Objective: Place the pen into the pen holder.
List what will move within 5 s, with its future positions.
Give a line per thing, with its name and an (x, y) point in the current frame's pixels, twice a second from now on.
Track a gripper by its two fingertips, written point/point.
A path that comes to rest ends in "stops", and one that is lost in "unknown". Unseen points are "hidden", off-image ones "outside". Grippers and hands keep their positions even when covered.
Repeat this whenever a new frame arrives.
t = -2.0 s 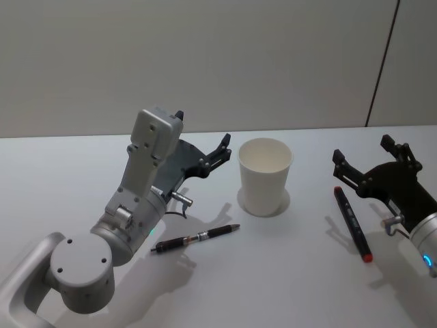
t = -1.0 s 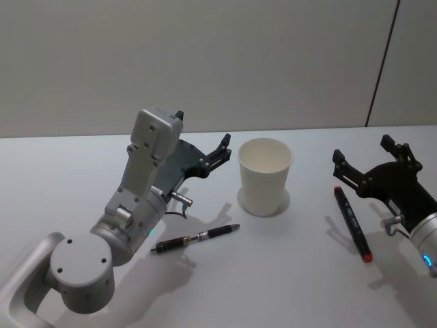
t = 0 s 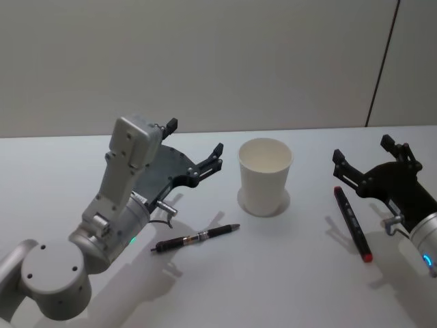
robot's left gripper: (176, 123)/(218, 147) (170, 135)/(211, 161) (171, 149)/(208, 179) (176, 165)/(209, 197) (181, 183)/(211, 218) (186, 198)/(211, 235) (188, 210)/(210, 247) (186, 218)/(208, 253) (184, 219)/(206, 252) stops

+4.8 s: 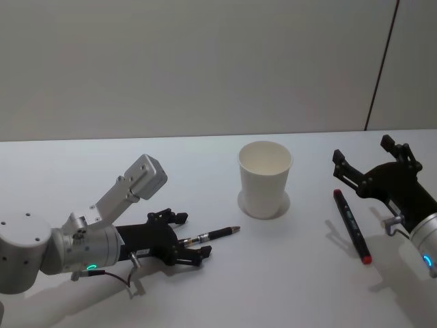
black and silver ballpoint pen: (195, 238) (195, 238) (195, 238) (195, 239) (194, 241) (192, 237) (190, 229) (188, 216) (187, 203) (176, 180) (161, 160)
robot's left gripper: (183, 221)/(204, 253) (183, 223)/(203, 253) (188, 229)/(203, 254) (193, 238)/(201, 252) (191, 239)/(197, 250) (186, 234)/(191, 241) (188, 235)/(192, 240) (191, 233)/(195, 238) (185, 207)/(189, 211) (173, 179)/(177, 183) (158, 160)/(163, 163)

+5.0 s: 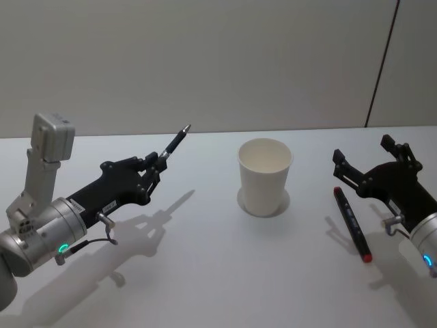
black and silver ballpoint pen: (161, 160) (170, 157) (199, 166) (228, 174) (250, 180) (261, 183) (272, 186) (279, 188) stops
robot's left gripper: (158, 160)/(163, 163) (168, 157)/(173, 160) (196, 161)/(201, 166) (227, 168)/(232, 174) (255, 180)/(259, 186) (271, 184)/(275, 190) (277, 185)/(281, 191) stops
robot's right gripper: (336, 152)/(382, 137) (336, 152)/(382, 137) (336, 152)/(382, 137) (336, 152)/(382, 137) (336, 152)/(382, 137) (336, 152)/(382, 137) (331, 152)/(376, 137) (325, 165)/(367, 148) (329, 182)/(367, 163) (326, 187)/(356, 171) (324, 178)/(348, 172)

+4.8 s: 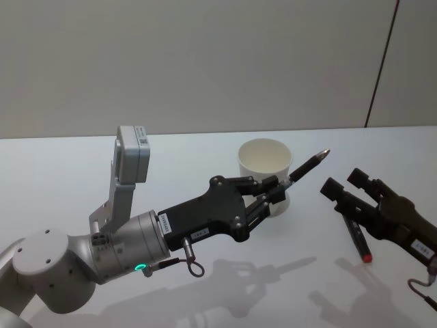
robot's right gripper: (327, 182)/(353, 171) (313, 174)/(335, 172) (289, 168)/(310, 168) (277, 164)/(298, 164) (282, 164)/(303, 164) (281, 163)/(302, 162) (281, 157)/(302, 157) (282, 156)/(303, 157) (282, 158)/(301, 158) (286, 158)/(296, 158) (292, 160)/(295, 160)

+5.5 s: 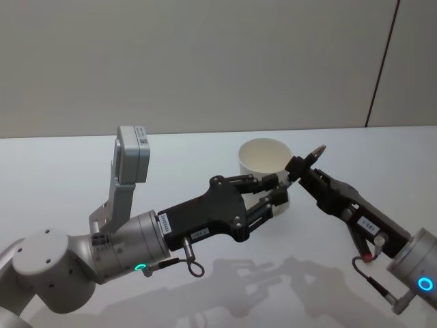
black and silver ballpoint pen: (281, 187) (282, 187) (283, 185) (307, 180) (345, 165) (356, 134) (349, 105) (330, 102) (306, 98) (287, 106) (279, 120)
robot's left gripper: (278, 183)/(285, 193) (275, 174)/(293, 202) (270, 168)/(297, 209) stops
robot's right gripper: (292, 160)/(295, 160) (292, 160)/(295, 160) (294, 158)/(297, 158) (319, 152)/(322, 152) (359, 139)/(362, 139) (372, 106)/(375, 106) (363, 78)/(366, 78) (341, 75)/(345, 75) (312, 72)/(316, 72) (289, 82)/(294, 81) (277, 99)/(282, 97)

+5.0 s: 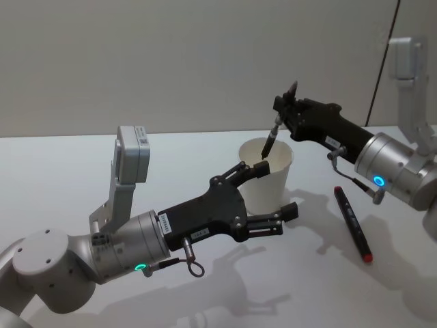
black and silver ballpoint pen: (279, 120) (274, 146) (257, 166) (268, 167) (259, 172) (256, 171) stops
robot's left gripper: (270, 168)/(297, 209) (270, 168)/(297, 209) (270, 168)/(297, 209) (270, 168)/(297, 209) (270, 168)/(297, 209) (263, 163)/(293, 200) (244, 150)/(279, 182) (223, 137)/(262, 165) (198, 123)/(240, 148) (182, 115)/(225, 138) (181, 115)/(225, 137)
robot's right gripper: (277, 99)/(282, 97) (268, 109)/(276, 105) (256, 116)/(280, 103) (255, 114)/(290, 97) (282, 98)/(320, 84) (291, 106)/(329, 92) (311, 129)/(354, 114) (333, 149)/(379, 134) (336, 151)/(383, 137) (334, 150)/(381, 136) (332, 151)/(377, 137)

